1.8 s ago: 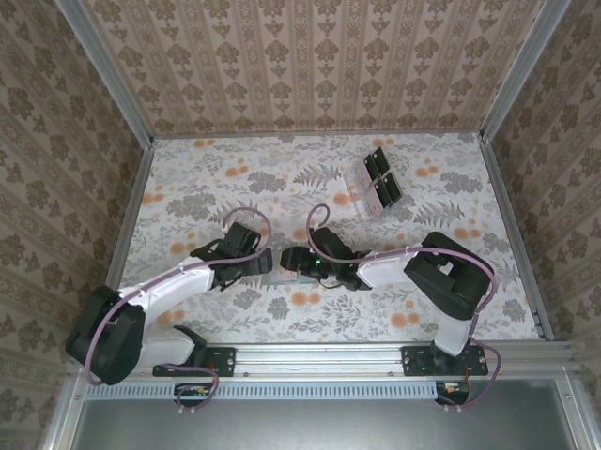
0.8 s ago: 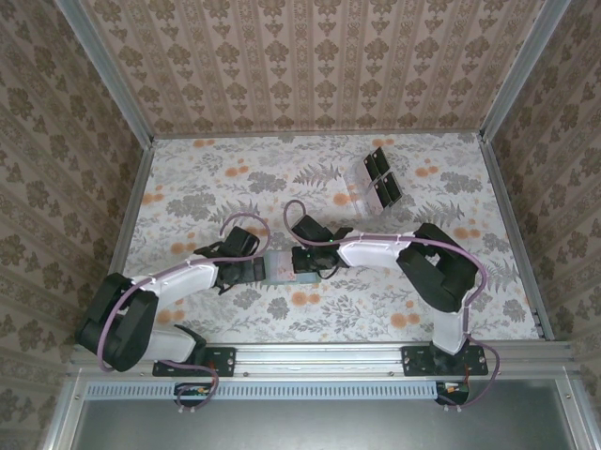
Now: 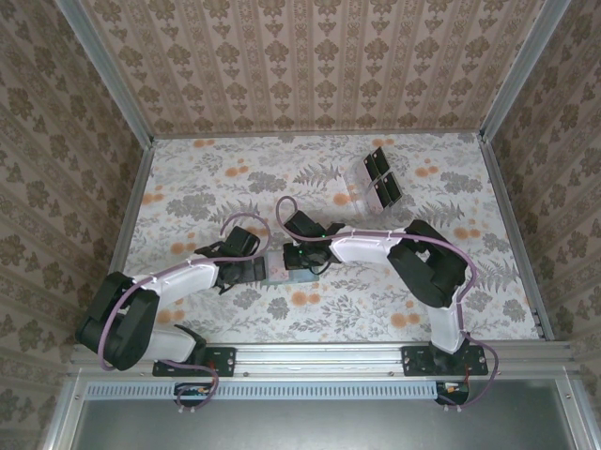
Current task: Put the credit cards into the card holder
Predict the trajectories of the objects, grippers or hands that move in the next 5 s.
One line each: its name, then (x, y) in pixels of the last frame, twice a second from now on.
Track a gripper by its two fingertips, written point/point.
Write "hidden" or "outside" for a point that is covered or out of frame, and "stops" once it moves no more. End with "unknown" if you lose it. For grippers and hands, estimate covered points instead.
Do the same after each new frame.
robot's left gripper: (223, 273)/(256, 270) (224, 273)/(256, 270) (224, 268)/(257, 264) (236, 265)/(269, 263) (239, 267)/(271, 265) (231, 258)/(264, 253) (220, 271)/(252, 266) stops
robot's right gripper: (288, 262)/(290, 262) (284, 263)/(287, 263) (285, 247)/(296, 246) (291, 250)/(301, 247) (300, 251)/(310, 249) (293, 246)/(304, 244) (290, 256)/(290, 256) (289, 260)/(290, 260) (290, 262)/(290, 262) (286, 261)/(286, 261) (282, 261)/(282, 261)

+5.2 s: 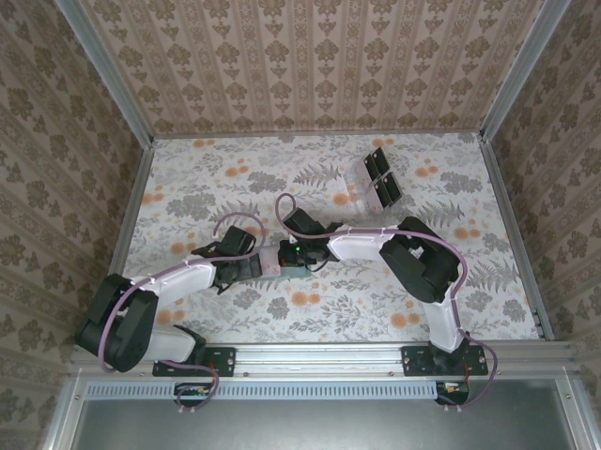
robot's left gripper: (220, 273)/(251, 267) (214, 264)/(245, 255) (214, 267)/(245, 258) (215, 268)/(246, 259) (214, 264)/(246, 256) (217, 263)/(249, 256) (221, 264)/(253, 257) (221, 264)/(253, 257) (223, 263)/(255, 256) (234, 262)/(265, 258) (248, 264)/(279, 264)
robot's right gripper: (281, 261)/(282, 261) (280, 263)/(281, 263) (278, 264)/(282, 264) (281, 264)/(287, 263) (286, 248)/(294, 246) (284, 245)/(293, 242) (287, 250)/(295, 247) (287, 255)/(297, 251) (289, 257)/(300, 252) (280, 256)/(293, 255) (278, 255)/(291, 255)

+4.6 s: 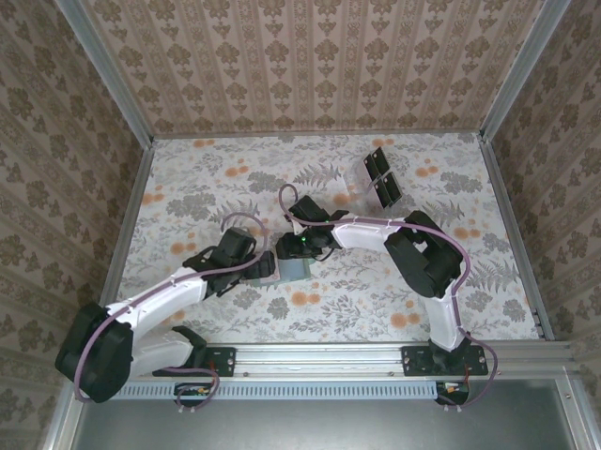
robot's left gripper: (236, 264)/(267, 261) (250, 265)/(281, 266) (252, 267)/(284, 269) (250, 267)/(281, 270) stops

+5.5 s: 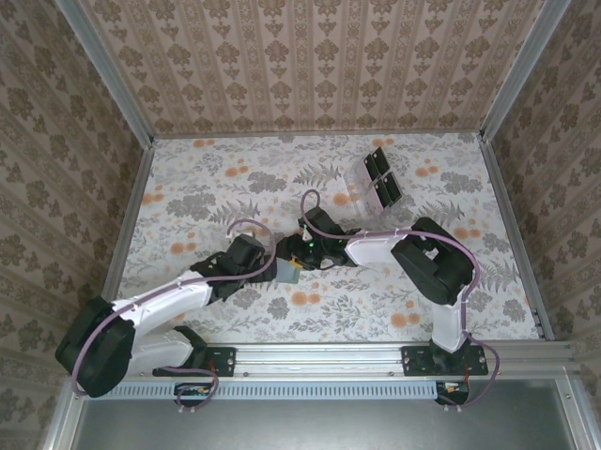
green card holder: (275, 262) (271, 262) (271, 261) (275, 258) (283, 256) stops
pale pink credit card: hidden (259, 262) (260, 260) (264, 257) (272, 256) (273, 256) (273, 256) hidden hidden hidden hidden
robot's left gripper: (236, 263)/(268, 262) (214, 269)/(245, 260) (198, 276)/(228, 262) (201, 281)/(231, 266) (217, 272)/(248, 261) (227, 265)/(259, 257) (240, 262)/(272, 259) (251, 263)/(282, 262) stops
robot's right gripper: (276, 256)/(289, 262) (274, 255)/(288, 259) (275, 257)/(289, 259) (280, 252)/(294, 253) (286, 250)/(300, 250) (286, 251)/(301, 250) (282, 252)/(297, 251) (279, 251)/(294, 251) (278, 250)/(293, 250) (285, 248)/(300, 249) (292, 245)/(307, 248)

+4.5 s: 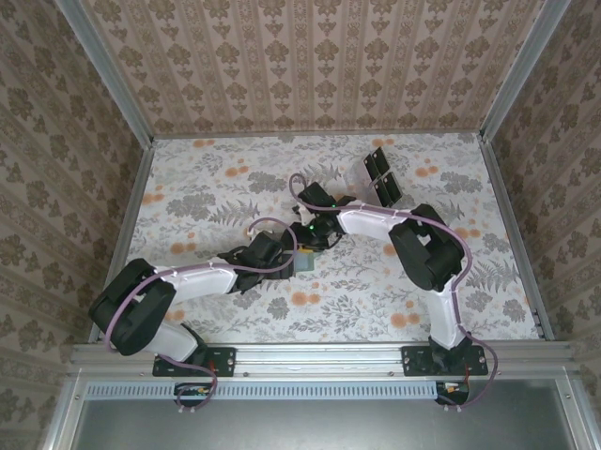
robot's left gripper: (253, 261)/(285, 262) (253, 261)/(285, 262) (253, 261)/(285, 262) (253, 261)/(285, 261) (247, 253)/(280, 251) (229, 252)/(261, 245) (226, 257)/(257, 249) (227, 259)/(259, 252) (225, 250)/(257, 242) stops
robot's right gripper: (285, 248)/(300, 249) (292, 245)/(306, 247) (288, 251)/(303, 254) (283, 248)/(297, 251) (281, 246)/(295, 250) (267, 245)/(281, 249) (259, 249)/(273, 252) (269, 219)/(284, 222) (347, 185)/(364, 184) (369, 192)/(380, 190) (373, 197)/(382, 195)

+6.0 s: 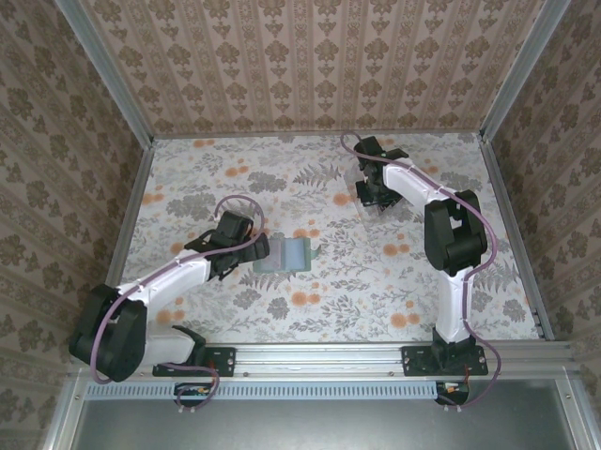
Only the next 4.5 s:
red credit card: hidden hidden hidden hidden (290, 245) (288, 247) (297, 255) (303, 254) (297, 250) (298, 249)
robot's right gripper: (371, 201)/(377, 200) (373, 200)/(377, 199) (375, 197)/(375, 197) (355, 184)/(356, 184) (289, 235)/(290, 235) (287, 241)/(288, 241) (298, 249)/(298, 249) (306, 250)/(307, 250) (293, 247)/(294, 247) (294, 243)/(294, 244)

